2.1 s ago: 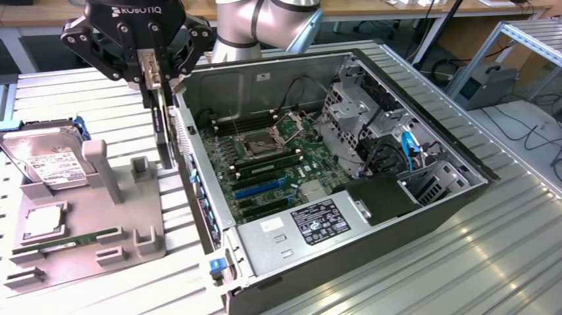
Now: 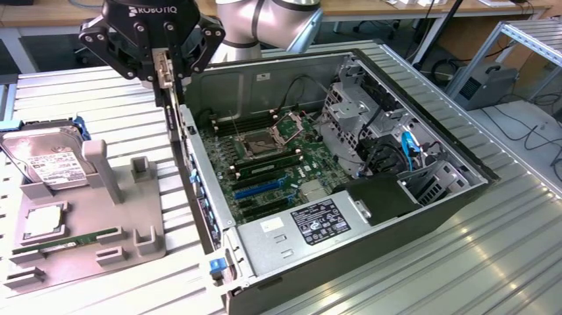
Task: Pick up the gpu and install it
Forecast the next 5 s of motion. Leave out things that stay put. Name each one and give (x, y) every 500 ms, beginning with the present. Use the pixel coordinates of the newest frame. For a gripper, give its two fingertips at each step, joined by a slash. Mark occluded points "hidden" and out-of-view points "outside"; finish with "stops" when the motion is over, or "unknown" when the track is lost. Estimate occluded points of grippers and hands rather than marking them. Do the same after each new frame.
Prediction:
graphics card: (172, 109) (175, 109) (178, 109) (181, 109) (183, 108) (184, 108) (189, 108) (194, 108) (199, 108) stops
gripper: (178, 100)/(162, 102) (181, 100)/(165, 101) (183, 99)/(168, 101) (185, 99)/(170, 101) (187, 99)/(172, 101) (189, 99)/(174, 100) (191, 98)/(176, 100) (195, 98)/(180, 100) (200, 97)/(185, 99) (203, 97)/(189, 99) (206, 97)/(191, 98)

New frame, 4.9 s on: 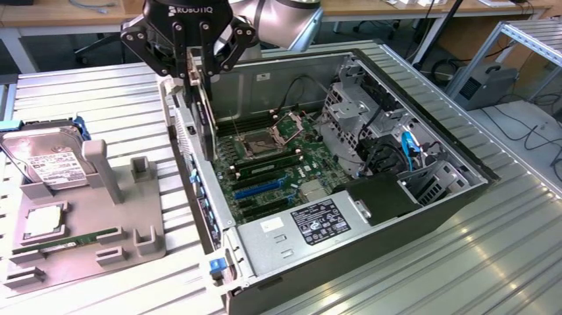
graphics card: (203, 108) (205, 107) (208, 107) (210, 107) (212, 107) (213, 107) stops
gripper: (205, 97)/(191, 98) (207, 96)/(193, 98) (209, 96)/(195, 98) (211, 96)/(197, 98) (213, 96)/(199, 98) (215, 96)/(200, 98) stops

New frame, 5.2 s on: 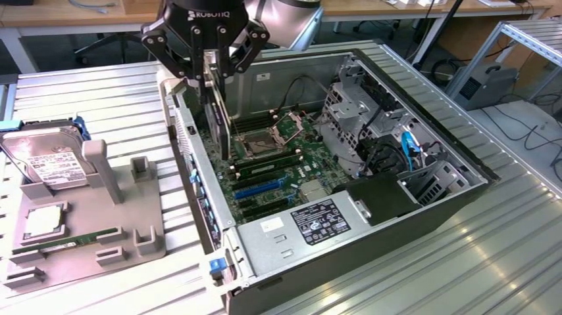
graphics card: (217, 108) (218, 109) (220, 110) (223, 112) (227, 114) (230, 115) (234, 117) (237, 118) (240, 119) (243, 120) (246, 120)
gripper: (219, 97)/(205, 99) (219, 98)/(205, 100) (221, 99)/(207, 100) (224, 99)/(210, 101) (227, 100)/(214, 101) (230, 101)/(217, 103) (233, 102)/(220, 104) (238, 103)/(225, 105) (241, 104)/(228, 105) (244, 104)/(231, 106) (246, 105)/(234, 106)

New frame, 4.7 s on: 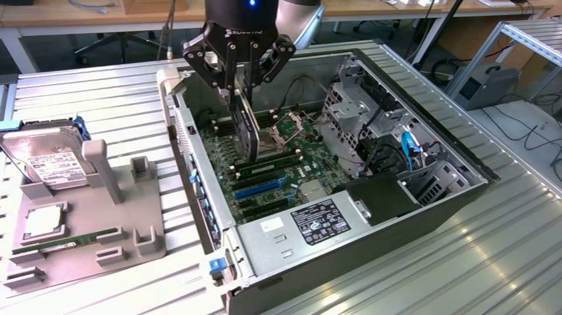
graphics card: (244, 120) (247, 121) (251, 122) (254, 123) (258, 123) (263, 123) (268, 123) (273, 123) (279, 123) (283, 123) (287, 124)
gripper: (245, 105)/(232, 106) (247, 105)/(235, 107) (251, 106)/(238, 107) (254, 106)/(242, 108) (258, 107)/(246, 108) (263, 107)/(251, 109) (268, 107)/(256, 109) (272, 107)/(261, 109) (277, 107)/(265, 109) (281, 107)/(269, 109) (284, 107)/(273, 109)

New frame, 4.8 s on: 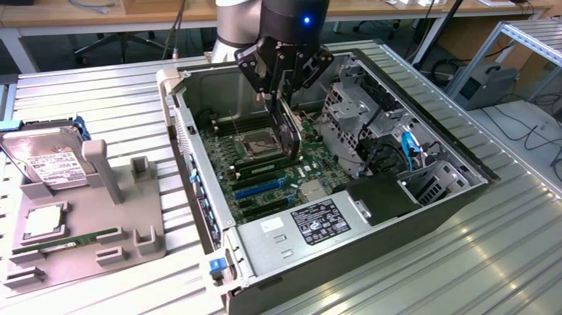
graphics card: (285, 123) (288, 124) (291, 124) (295, 124) (299, 124) (302, 124) (306, 124) (309, 123) stops
gripper: (283, 107)/(272, 109) (286, 108)/(275, 109) (289, 108)/(278, 109) (292, 108)/(282, 109) (295, 108)/(285, 110) (299, 108)/(288, 110) (305, 109)/(294, 110) (307, 108)/(296, 110) stops

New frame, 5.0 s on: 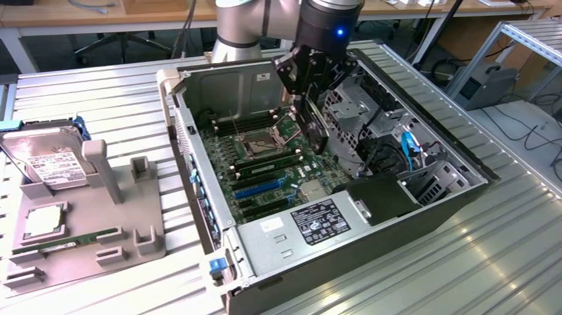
graphics card: (312, 123) (313, 123) (315, 123) (317, 123) (318, 123) (321, 124) (323, 124) stops
gripper: (310, 107)/(301, 108) (312, 108)/(302, 109) (314, 108)/(304, 110) (315, 109)/(306, 110) (317, 109)/(308, 111) (319, 110)/(310, 111) (321, 110)/(312, 112) stops

